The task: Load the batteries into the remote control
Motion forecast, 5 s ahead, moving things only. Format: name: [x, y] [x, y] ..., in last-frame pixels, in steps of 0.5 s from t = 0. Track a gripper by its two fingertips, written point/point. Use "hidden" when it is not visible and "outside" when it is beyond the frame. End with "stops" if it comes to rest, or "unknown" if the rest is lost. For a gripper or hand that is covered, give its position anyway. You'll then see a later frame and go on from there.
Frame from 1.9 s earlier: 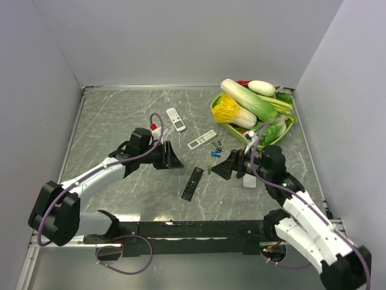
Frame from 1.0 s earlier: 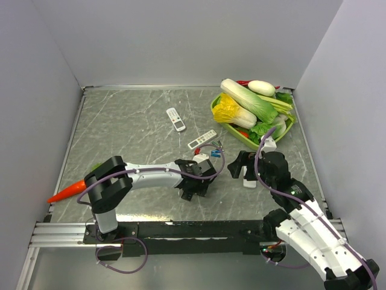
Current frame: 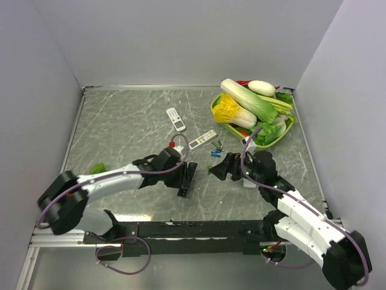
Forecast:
black remote control: [188, 179] [194, 173] [198, 174] [196, 170] [197, 172] [190, 177] [184, 181] [186, 181] stops
black battery cover: hidden [199, 161] [203, 161] hidden hidden hidden [185, 167] [188, 167] [188, 166] [190, 165] [193, 160]
robot's left gripper: [182, 185]/[189, 186] [193, 178]/[197, 180] [195, 180]/[199, 181] [187, 175]/[203, 182] [190, 177]/[199, 181] [194, 187]/[195, 187] [186, 189]/[186, 189] [189, 190]/[189, 190] stops
robot's right gripper: [210, 169]/[222, 168] [196, 162]/[201, 162] [195, 161]/[195, 160] [193, 151]/[197, 152] [194, 161]/[200, 162] [191, 163]/[200, 164] [187, 166]/[194, 162] [182, 168]/[185, 165] [183, 166]/[183, 163] [186, 163]/[186, 161] [188, 162]/[189, 160]

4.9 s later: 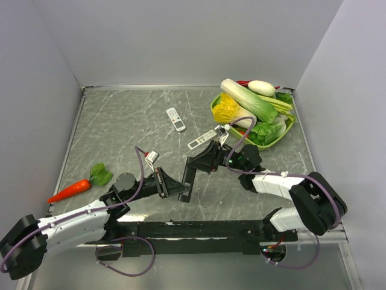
black remote control: [188, 179] [189, 190] [185, 192] [184, 193] [185, 192] [184, 190] [177, 170] [170, 157] [164, 153] [157, 157] [153, 154]
black battery cover: [191, 164] [201, 140] [171, 123] [150, 111] stops
robot's left gripper: [189, 188]/[190, 188] [189, 197]/[189, 197] [184, 197]/[185, 197] [183, 200]/[184, 200] [185, 200]/[185, 200] [183, 197]/[185, 199] [155, 160]/[166, 159] [154, 158]/[161, 155] [157, 153]/[162, 150] [157, 146]/[158, 146] [153, 143]/[154, 142]
robot's right gripper: [188, 162]/[188, 160] [197, 146]/[197, 146] [205, 157]/[206, 157] [202, 170]/[210, 161] [196, 182]/[197, 172] [195, 182]/[194, 181] [192, 165]/[192, 165] [183, 157]/[184, 158] [175, 157]/[175, 158] [169, 161]/[169, 162] [180, 160]/[184, 163]

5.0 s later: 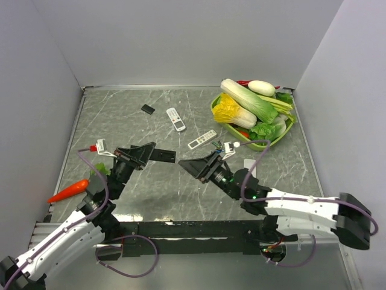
black remote control: [153, 154] [158, 166] [163, 179] [167, 190] [167, 190] [167, 190] [167, 190] [167, 190] [167, 188] [167, 185] [167, 183]
blue battery: hidden hidden hidden [215, 155] hidden hidden hidden hidden hidden hidden [208, 159]
robot's left gripper: [153, 143]/[154, 142] [167, 162]/[169, 162] [172, 180]/[173, 180] [173, 183]/[174, 182] [173, 183]/[175, 183] [173, 183]/[175, 183] [173, 182]/[175, 182] [173, 182]/[174, 182] [173, 182]/[174, 182] [173, 182]/[175, 182] [173, 175]/[174, 175]
robot's right gripper: [180, 160]/[184, 163] [208, 153]/[227, 153] [210, 164]/[223, 160] [211, 154]/[216, 151] [212, 158]/[218, 155] [214, 160]/[218, 158] [215, 156]/[221, 151] [214, 157]/[219, 152] [214, 159]/[219, 155] [218, 157]/[218, 157] [212, 162]/[212, 162]

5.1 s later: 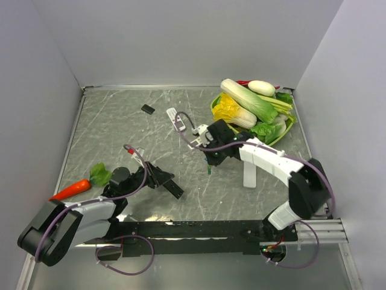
black remote control: [166, 183] [166, 180] [165, 176] stops
blue battery: [208, 159] [193, 170] [178, 180] hidden hidden hidden hidden hidden hidden hidden hidden
robot's left gripper: [172, 175]/[174, 175] [170, 167]/[171, 167] [169, 164]/[170, 164] [168, 164]/[169, 163] stops
robot's right gripper: [209, 163]/[209, 163] [187, 183]/[187, 183] [183, 182]/[183, 182] [182, 181]/[182, 181] [179, 179]/[179, 179] [181, 181]/[181, 181] [180, 181]/[180, 181] [179, 181]/[180, 180] [177, 181]/[178, 179] [175, 180]/[177, 176] [174, 180]/[176, 175]

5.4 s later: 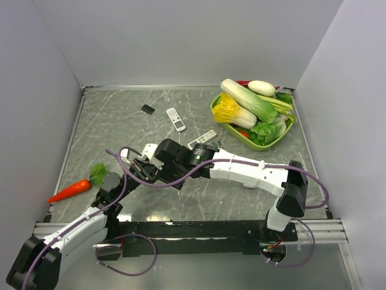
robot's right gripper: [171, 180]/[174, 172] [176, 178]/[179, 171] [182, 185]/[184, 180] [180, 185]/[182, 181] [180, 184]/[181, 182] [180, 182]/[181, 181] [180, 182]/[181, 181] [179, 182]/[179, 181] [177, 181]/[177, 181] [179, 183]/[181, 178] [206, 157]/[214, 151]

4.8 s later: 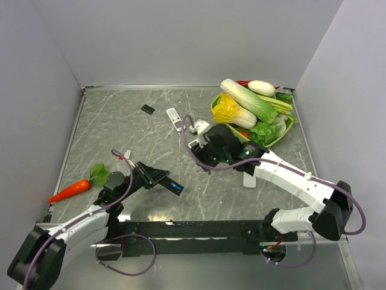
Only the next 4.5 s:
blue battery: hidden [216, 151] [216, 151] [216, 151] [216, 152] [220, 156] stops
robot's right gripper: [196, 163]/[204, 156] [211, 155]/[219, 150] [209, 153]/[216, 148] [207, 151]/[213, 147] [206, 155]/[212, 151] [209, 160]/[215, 156] [214, 156]/[221, 153] [220, 155]/[228, 156] [219, 155]/[225, 156] [224, 155]/[225, 155]

